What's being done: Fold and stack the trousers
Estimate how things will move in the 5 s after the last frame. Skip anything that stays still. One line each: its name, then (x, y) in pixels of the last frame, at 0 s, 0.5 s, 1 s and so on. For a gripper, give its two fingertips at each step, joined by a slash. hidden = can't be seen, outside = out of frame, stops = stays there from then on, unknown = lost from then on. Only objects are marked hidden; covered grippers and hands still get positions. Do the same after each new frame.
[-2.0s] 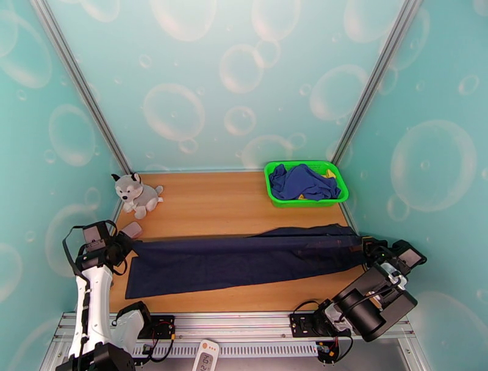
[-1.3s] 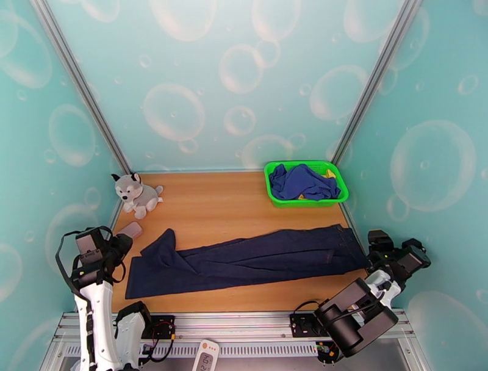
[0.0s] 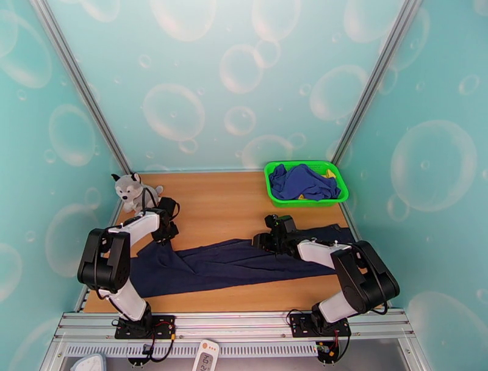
dark blue trousers: (246, 261) (247, 255) (254, 254) (259, 255) stops
left gripper: (169, 239)/(161, 243) (166, 221)/(163, 224) (156, 229)/(154, 232) (149, 242)/(146, 246) (157, 240)/(150, 251) (162, 243)/(154, 253) (159, 237)/(151, 248) stops
right gripper: (254, 237)/(252, 247) (261, 233)/(260, 242) (265, 232)/(264, 242) (269, 232)/(268, 242) (275, 236)/(273, 245) (264, 258)/(263, 268) (247, 260)/(246, 271) (242, 267)/(244, 279) (245, 271)/(247, 279) (240, 274)/(242, 280) (234, 274)/(236, 280)

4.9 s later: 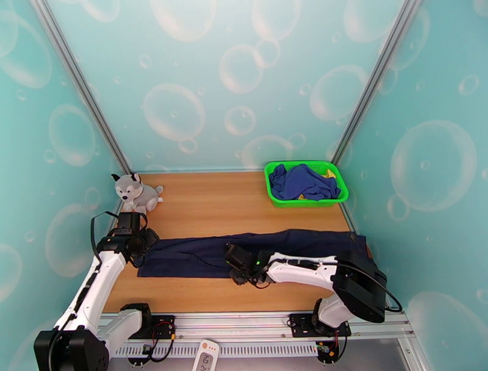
left gripper: (159, 237)/(151, 248) (159, 239)/(151, 250) (159, 241)/(151, 251) (156, 258)/(145, 266) (157, 259)/(146, 268) (156, 258)/(145, 267) (157, 259)/(147, 267) (156, 261)/(148, 266) (153, 259)/(149, 261) (155, 246)/(150, 248) (158, 241)/(153, 243)
right gripper: (233, 276)/(236, 282) (238, 265)/(239, 273) (243, 253)/(243, 263) (239, 247)/(240, 258) (265, 238)/(266, 250) (261, 239)/(262, 250) (261, 239)/(262, 250) (261, 239)/(262, 250) (263, 239)/(264, 251) (270, 241)/(270, 253) (272, 241)/(272, 253)

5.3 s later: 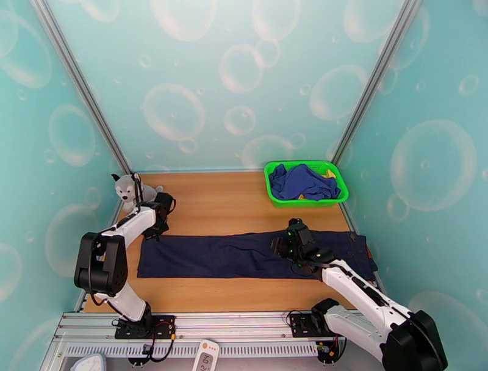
left gripper: (159, 237)/(154, 240) (170, 231)/(161, 240) (176, 259)/(168, 269) (161, 254)/(152, 265) (145, 264)/(138, 274) (142, 267)/(136, 275) (141, 268)/(136, 274) (140, 269)/(136, 273) (140, 267)/(135, 273) (140, 264)/(134, 273) (149, 259)/(142, 268)
right gripper: (272, 241)/(272, 253) (305, 242)/(302, 250) (308, 241)/(306, 250) (299, 241)/(296, 250) (269, 239)/(268, 249) (269, 241)/(268, 251) (270, 241)/(269, 251) (271, 241)/(270, 251) (277, 242)/(275, 252) (282, 243)/(280, 252) (297, 250)/(296, 259)

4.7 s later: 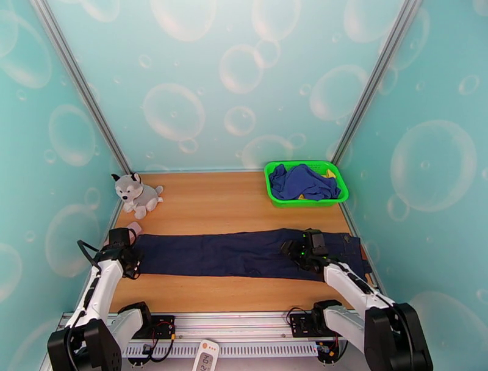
left gripper: (140, 263)/(134, 273) (154, 256)/(148, 265) (168, 248)/(161, 257) (179, 242)/(172, 250) (179, 242)/(172, 250) (178, 242)/(171, 250) (179, 241)/(172, 250) (180, 240)/(174, 249) (183, 240)/(176, 250) (188, 243)/(182, 253) (196, 241)/(191, 252)
right gripper: (284, 244)/(282, 253) (306, 254)/(305, 263) (328, 265)/(328, 274) (345, 270)/(346, 278) (343, 245)/(344, 250) (341, 214)/(342, 218) (347, 224)/(348, 229) (353, 233)/(354, 240) (348, 238)/(348, 245) (310, 226)/(308, 235) (310, 232)/(308, 240)

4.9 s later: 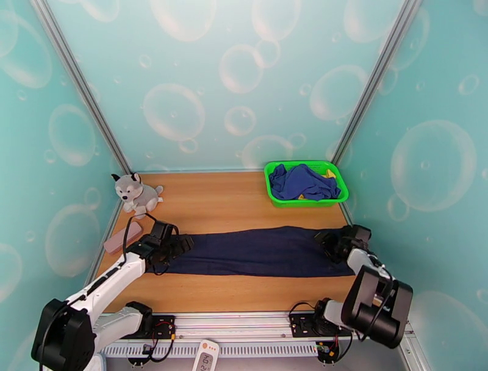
left gripper: (192, 240)/(188, 251) (210, 244)/(205, 256) (226, 248)/(227, 255) (231, 260)/(233, 268) (233, 263)/(234, 271) (232, 261)/(233, 269) (230, 260)/(232, 268) (229, 259)/(230, 266) (227, 258)/(228, 263) (225, 256)/(226, 260) (223, 252)/(223, 256)
right gripper: (317, 234)/(315, 242) (281, 224)/(278, 234) (273, 231)/(271, 240) (271, 231)/(270, 241) (271, 234)/(270, 244) (272, 236)/(270, 245) (273, 238)/(271, 247) stops

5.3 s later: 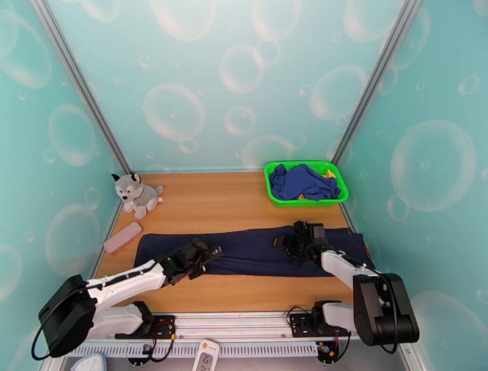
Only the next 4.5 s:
dark blue trousers: (257, 252) (259, 252) (260, 252) (260, 252) (260, 252) (260, 251) (248, 245) (230, 242) (246, 244) (249, 244)
left gripper: (221, 250)/(222, 254) (214, 252)/(216, 259) (178, 231)/(175, 244) (157, 230)/(156, 242) (158, 240)/(156, 252) (157, 244)/(156, 252) (148, 226)/(148, 230) (138, 218)/(137, 222) (191, 224)/(189, 227) (214, 232)/(213, 235)
right gripper: (277, 237)/(274, 247) (279, 237)/(277, 247) (262, 234)/(261, 245) (261, 237)/(259, 248) (263, 233)/(261, 243) (264, 231)/(262, 241) (264, 230)/(262, 240) (265, 230)/(263, 240) (267, 227)/(265, 238) (269, 229)/(267, 239)

